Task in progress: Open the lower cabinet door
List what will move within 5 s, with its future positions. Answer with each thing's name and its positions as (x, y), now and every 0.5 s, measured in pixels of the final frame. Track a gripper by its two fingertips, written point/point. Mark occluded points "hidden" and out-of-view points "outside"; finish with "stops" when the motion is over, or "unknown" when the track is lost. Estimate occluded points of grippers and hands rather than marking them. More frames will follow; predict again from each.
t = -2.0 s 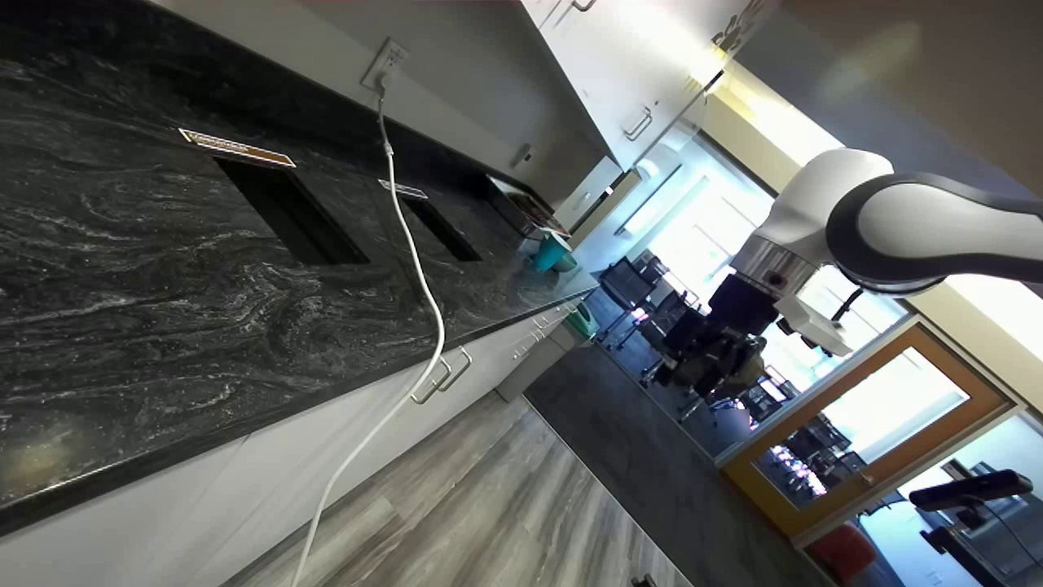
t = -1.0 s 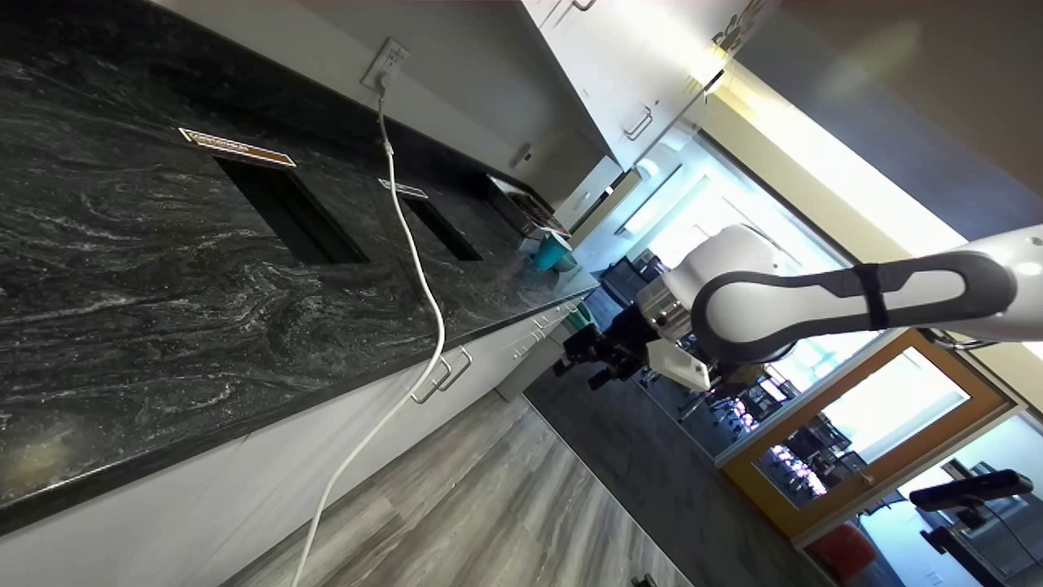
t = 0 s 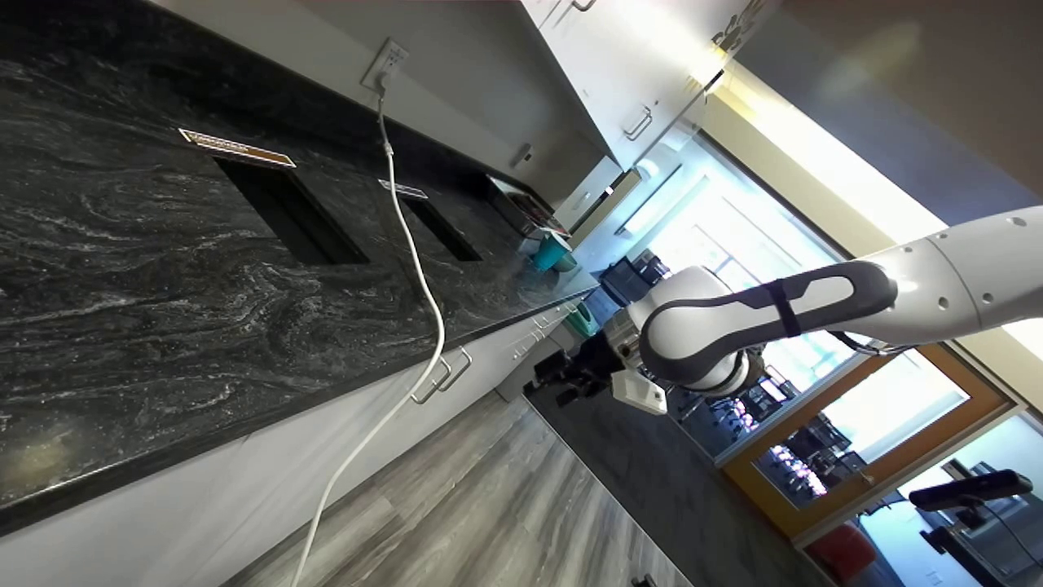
gripper: (558, 400)/(529, 391) (523, 392)/(497, 377) (522, 400)/(503, 380) (519, 405)/(504, 373) (508, 406)/(496, 365) (509, 416)/(499, 373) (510, 409)/(505, 366) (507, 407)/(509, 369) (490, 405)/(499, 374) (474, 400)/(487, 375) (472, 399)/(486, 374)

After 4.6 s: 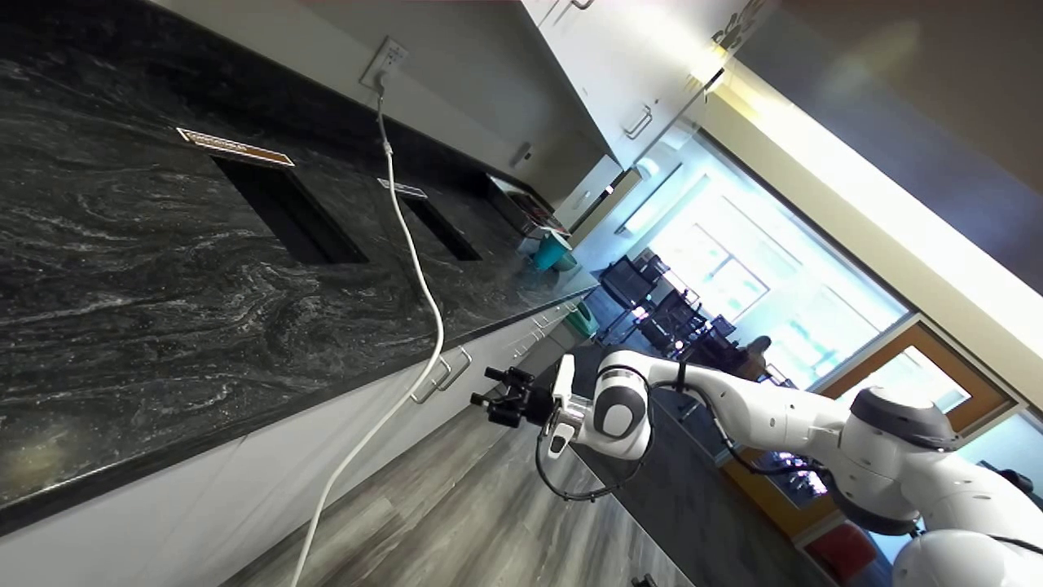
white cabinet door with metal handle: (417, 414) (417, 414) (417, 414) (417, 414) (417, 414) (419, 415) (428, 422) (438, 432) (445, 439) (453, 444) (461, 448)
gripper: (473, 400)/(486, 375) (471, 399)/(485, 374) (465, 395)/(479, 371) (459, 381)/(474, 363) (453, 368)/(462, 360) (458, 364)/(460, 362) (479, 383)/(480, 381) (508, 409)/(508, 405) (517, 416)/(516, 412) (533, 426)/(532, 423) (554, 440)/(552, 432)

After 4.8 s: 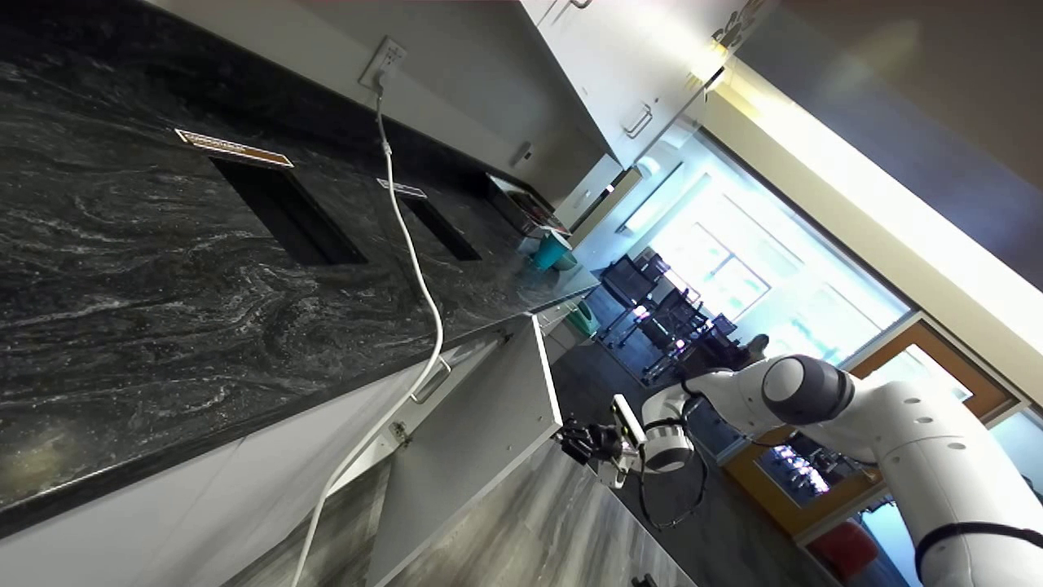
gripper: (545, 432)/(544, 429) (565, 455)/(557, 435) (579, 465)/(568, 430) (575, 459)/(572, 425) (583, 443)/(594, 413) (597, 452)/(615, 417) (589, 454)/(611, 411) (551, 443)/(572, 396) (540, 424)/(555, 379) (586, 420)/(589, 379) (578, 412)/(574, 372)

